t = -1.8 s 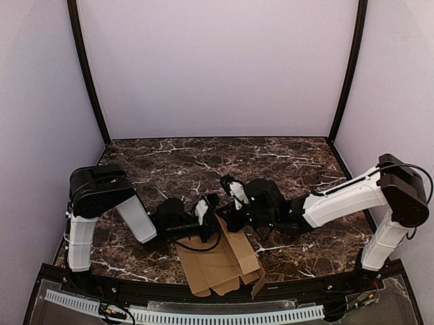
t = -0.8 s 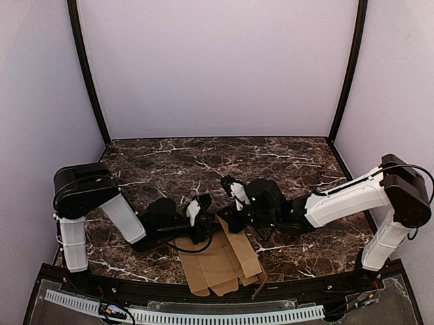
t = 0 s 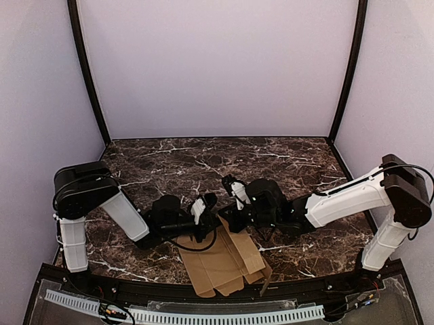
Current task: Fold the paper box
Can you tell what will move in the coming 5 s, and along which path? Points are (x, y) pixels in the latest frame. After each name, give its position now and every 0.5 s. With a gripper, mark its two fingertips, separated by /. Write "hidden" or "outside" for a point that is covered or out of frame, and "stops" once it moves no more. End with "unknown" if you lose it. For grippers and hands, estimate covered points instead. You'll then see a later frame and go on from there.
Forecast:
brown cardboard box: (222, 256) (222, 256) (219, 242) (215, 234) (211, 236) (210, 237) (211, 236) (212, 234) (214, 231) (216, 220) (218, 208)
robot's left gripper: (223, 219)/(224, 220) (223, 218)/(224, 219) (210, 208)/(211, 209) (198, 203)/(199, 204) (185, 211)/(186, 211) (184, 212)/(185, 213) (185, 214)/(186, 214) (186, 212)/(188, 213) (188, 206)/(189, 206) (185, 199)/(186, 199) (189, 193)/(190, 193)
robot's right gripper: (219, 213)/(220, 213) (222, 213)/(223, 213) (236, 204)/(239, 202) (251, 213)/(251, 213) (256, 220)/(257, 220) (251, 216)/(251, 215) (244, 215)/(244, 215) (241, 210)/(241, 210) (245, 203)/(246, 203) (262, 191)/(262, 191) (272, 198)/(273, 198)

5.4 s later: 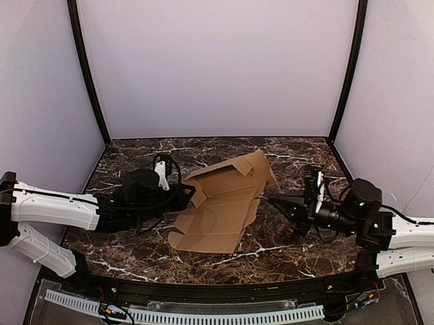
brown cardboard box: (221, 202) (222, 200) (222, 198) (220, 200) (218, 202) (213, 205) (207, 216) (203, 223) (202, 223) (199, 223) (194, 222)
robot's left gripper: (193, 189)/(194, 189) (195, 192)/(196, 191) (196, 192)/(197, 192) (192, 190)/(193, 190) (189, 187)/(190, 187) (183, 184)/(184, 184) (180, 187)/(181, 187) (181, 190)/(182, 190) (181, 190)/(182, 190) (180, 193)/(181, 193) (175, 193)/(176, 193)
robot's right gripper: (269, 199)/(269, 198) (260, 189)/(260, 189) (249, 182)/(249, 182) (247, 187)/(248, 187) (257, 193)/(260, 188) (277, 210)/(281, 196) (272, 209)/(277, 195) (260, 217)/(264, 204) (250, 216)/(253, 204) (242, 215)/(246, 203) (233, 212)/(238, 204)

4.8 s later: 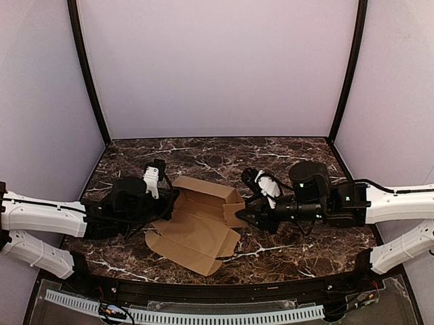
brown cardboard box: (196, 223) (193, 219) (191, 217) (193, 214) (194, 213) (194, 213) (195, 214) (196, 215) (199, 218) (215, 233) (218, 248)
robot's left gripper: (177, 192)/(178, 192) (171, 193)/(173, 193) (168, 193)/(169, 193) (167, 192)/(168, 192) (166, 194)/(167, 194) (164, 195)/(166, 195) (164, 198)/(170, 198) (164, 199)/(177, 199) (153, 196)/(172, 195) (145, 194)/(163, 197) (180, 200)/(192, 205)
robot's right gripper: (236, 215)/(241, 206) (226, 207)/(233, 199) (216, 201)/(226, 193) (214, 194)/(226, 187) (217, 187)/(223, 184) (219, 184)/(220, 184) (218, 185)/(219, 185) (218, 185)/(219, 184) (215, 182)/(216, 182) (221, 197)/(222, 196) (216, 212)/(216, 211)

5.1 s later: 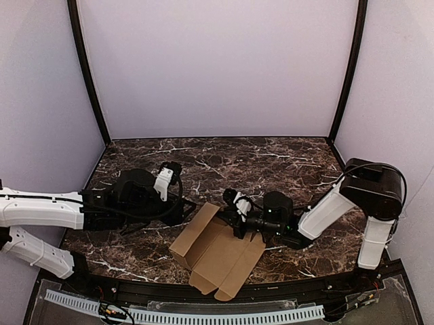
robot's left gripper: (184, 200)/(195, 205) (201, 215)/(207, 218) (207, 217)/(211, 219) (209, 215)/(212, 217) (208, 215)/(211, 217) (201, 214)/(211, 219) (194, 215)/(207, 221) (195, 215)/(208, 221) (190, 211)/(206, 219) (187, 204)/(203, 212) (185, 203)/(201, 211)
robot's right gripper: (215, 213)/(216, 213) (216, 219)/(216, 218) (216, 223)/(218, 219) (215, 224)/(218, 218) (216, 219)/(216, 218) (215, 219)/(216, 219) (214, 221)/(217, 216) (216, 219)/(216, 218) (215, 221)/(221, 212) (220, 225)/(225, 215) (223, 222)/(224, 219)

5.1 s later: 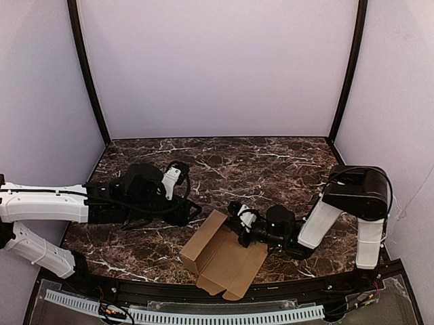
brown cardboard box: (223, 254) (240, 249) (257, 245) (263, 238) (264, 232) (262, 232) (262, 232) (262, 232) (263, 231) (264, 231) (273, 230)
robot's left gripper: (184, 202)/(201, 210) (177, 196)/(193, 205) (166, 193)/(182, 202) (160, 195)/(175, 205) (155, 198)/(171, 208) (154, 199)/(170, 209) (168, 205)/(184, 217) (216, 203)/(231, 215) (239, 210)/(250, 222) (240, 216)/(248, 224) (243, 219)/(244, 220)
robot's right gripper: (223, 221)/(224, 220) (222, 218)/(223, 217) (233, 213)/(233, 213) (255, 223)/(254, 222) (249, 218)/(248, 218) (245, 217)/(242, 207) (242, 176)/(245, 157) (270, 158)/(286, 135) (280, 174)/(298, 155) stops

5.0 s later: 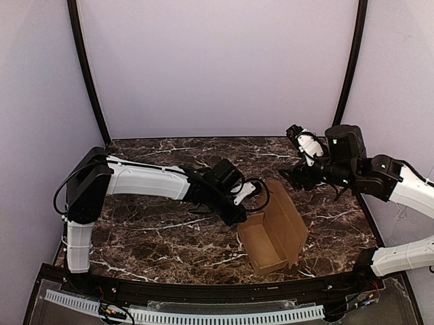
brown cardboard box: (273, 230) (264, 217) (237, 211) (216, 202) (211, 199) (211, 199) (212, 199) (212, 200) (215, 204) (217, 212) (218, 223)
robot's left gripper: (243, 219)/(244, 220) (230, 215)/(231, 216) (198, 217)/(199, 218) (180, 216)/(181, 216) (179, 217)/(180, 217) (181, 216)/(182, 216) (182, 216)/(183, 216) (181, 217)/(182, 217) (172, 210)/(189, 211) (160, 204)/(178, 208) (168, 206)/(182, 212)
robot's right gripper: (280, 171)/(299, 154) (282, 167)/(302, 152) (267, 173)/(286, 160) (259, 197)/(271, 182) (250, 201)/(257, 191) (245, 194)/(249, 188) (245, 191)/(247, 188) (246, 189)/(246, 189) (247, 194)/(247, 194) (252, 202)/(252, 202) (253, 212)/(253, 212)

